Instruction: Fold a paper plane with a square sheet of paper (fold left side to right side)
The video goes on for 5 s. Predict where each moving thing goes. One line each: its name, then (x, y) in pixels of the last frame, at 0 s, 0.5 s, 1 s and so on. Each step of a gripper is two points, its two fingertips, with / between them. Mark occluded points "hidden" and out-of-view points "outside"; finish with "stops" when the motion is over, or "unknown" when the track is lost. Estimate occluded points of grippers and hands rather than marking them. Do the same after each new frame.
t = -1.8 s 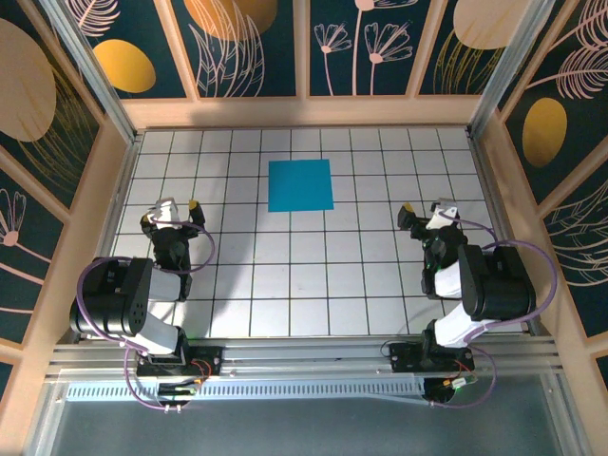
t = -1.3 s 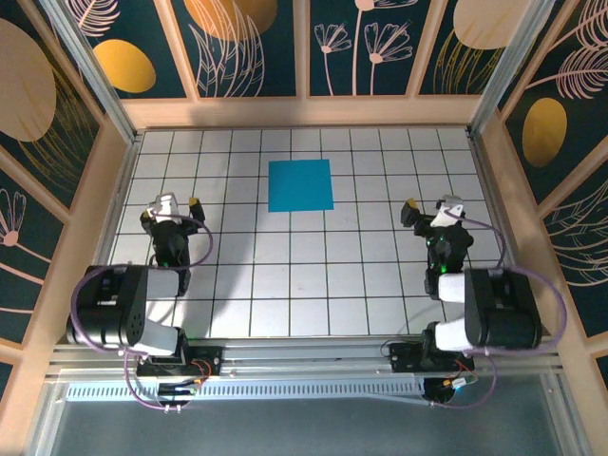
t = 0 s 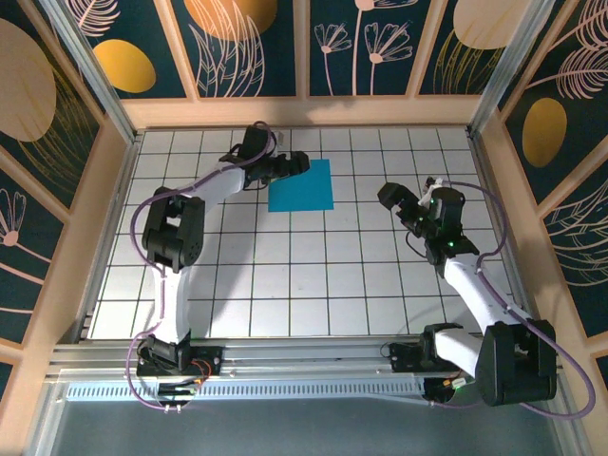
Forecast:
blue square paper sheet: (300, 185) (300, 185) (300, 189) (300, 218) (300, 239) (300, 245) (300, 245) (300, 245) (300, 245) (299, 245) (301, 240)
robot's left gripper: (280, 173)/(304, 165) (291, 186)/(314, 178) (292, 191)/(315, 184) (287, 218)/(311, 210) (293, 244)/(317, 235) (289, 243)/(313, 233) (277, 264)/(295, 257) (276, 263)/(293, 257) (276, 263)/(293, 256) (277, 261)/(293, 255) (260, 243)/(279, 232)
robot's right gripper: (382, 190)/(400, 207) (383, 194)/(403, 212) (384, 194)/(404, 212) (385, 193)/(405, 211) (382, 196)/(404, 214) (345, 199)/(371, 207) (308, 214)/(337, 215) (303, 222)/(332, 221) (298, 231)/(325, 227) (304, 236)/(320, 233) (309, 231)/(317, 230)

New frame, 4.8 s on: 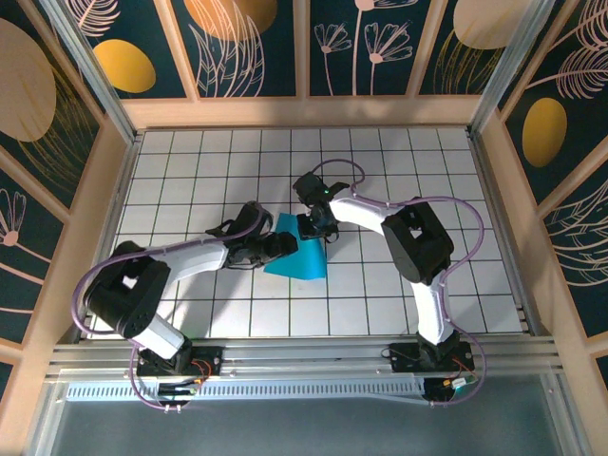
blue square paper sheet: (298, 246) (305, 230) (311, 214) (314, 202) (308, 202) (308, 208) (303, 233) (300, 256) (300, 256) (301, 256) (306, 256)
robot's left gripper: (275, 256)/(294, 248) (248, 234)/(263, 221) (264, 210)/(272, 206) (287, 201)/(290, 203) (292, 196)/(293, 198) (292, 201)/(292, 201) (286, 235)/(286, 235) (277, 252)/(277, 252) (275, 255)/(275, 255) (275, 249)/(284, 246) (293, 243)/(303, 239)
robot's right gripper: (306, 236)/(315, 235) (322, 208)/(328, 208) (325, 187)/(328, 188) (311, 187)/(311, 187) (313, 186)/(313, 186) (319, 187)/(321, 188) (332, 199)/(342, 205) (335, 225)/(340, 228) (321, 249)/(322, 249) stops

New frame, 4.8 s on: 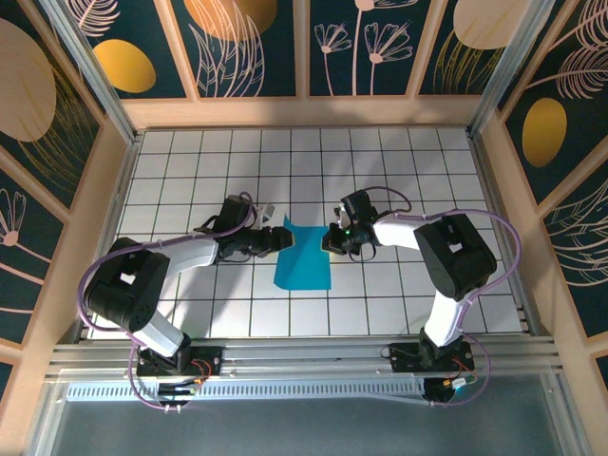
robot's left gripper: (283, 247)/(294, 243) (301, 246)/(311, 242) (305, 244)/(307, 244) (303, 246)/(304, 245) (303, 245)/(303, 245) (303, 245)/(303, 245) (299, 245)/(305, 243) (286, 242)/(298, 239) (288, 249)/(299, 245) (293, 251)/(304, 248) (293, 251)/(302, 249)
robot's right gripper: (323, 249)/(324, 249) (321, 249)/(322, 249) (321, 249)/(321, 249) (322, 246)/(324, 247) (333, 232)/(343, 236) (313, 243)/(322, 247) (315, 247)/(316, 247) (321, 248)/(321, 248) (321, 249)/(321, 249) (321, 250)/(321, 251) (320, 248)/(327, 251)

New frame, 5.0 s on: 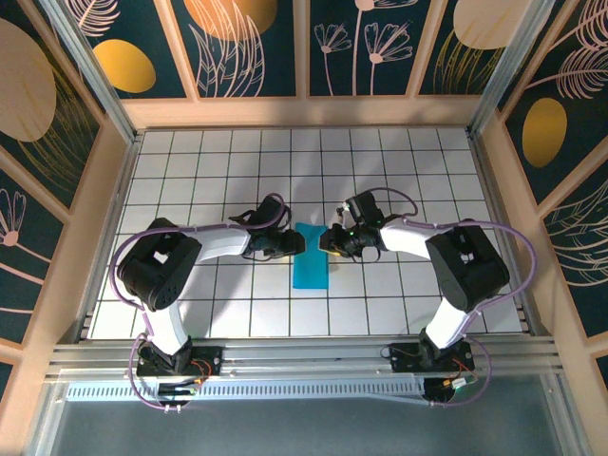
robot's right gripper: (320, 248)/(327, 250) (342, 228)/(352, 232) (345, 230)/(355, 234) (344, 231)/(354, 236) (344, 230)/(353, 234) (343, 230)/(352, 235) (342, 231)/(352, 235) (340, 232)/(350, 236) (339, 233)/(346, 237) (330, 241)/(334, 243) (328, 245)/(332, 246)

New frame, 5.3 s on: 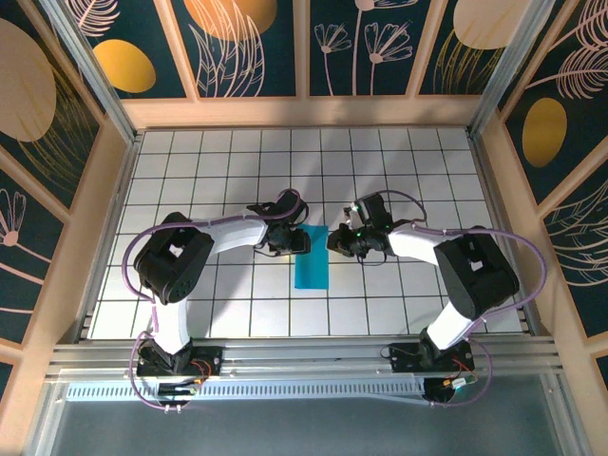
robot's left gripper: (292, 252)/(304, 251) (292, 252)/(304, 251) (292, 251)/(305, 250) (282, 242)/(301, 241) (299, 242)/(304, 241) (300, 257)/(302, 257) (295, 259)/(296, 259) (287, 254)/(288, 254) (303, 256)/(303, 256) stops

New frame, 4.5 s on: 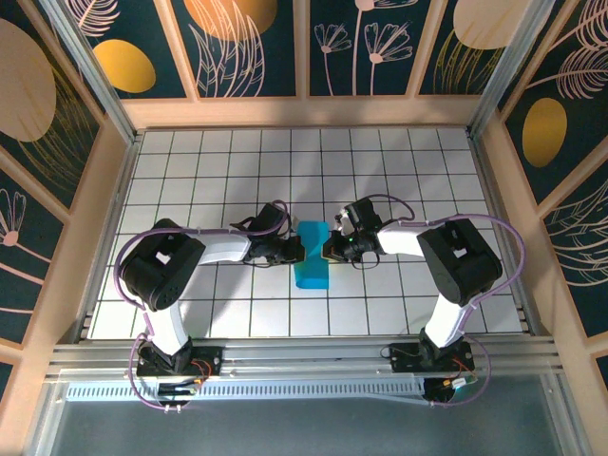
robot's left gripper: (302, 258)/(302, 258) (302, 258)/(302, 258) (302, 258)/(302, 258) (302, 259)/(302, 259) (295, 275)/(295, 275) (294, 272)/(294, 272) (301, 277)/(301, 277) (301, 280)/(301, 280) (293, 294)/(294, 294) (300, 263)/(300, 263) (301, 270)/(301, 270)
robot's right gripper: (323, 256)/(324, 256) (317, 245)/(317, 245) (305, 243)/(305, 243) stops

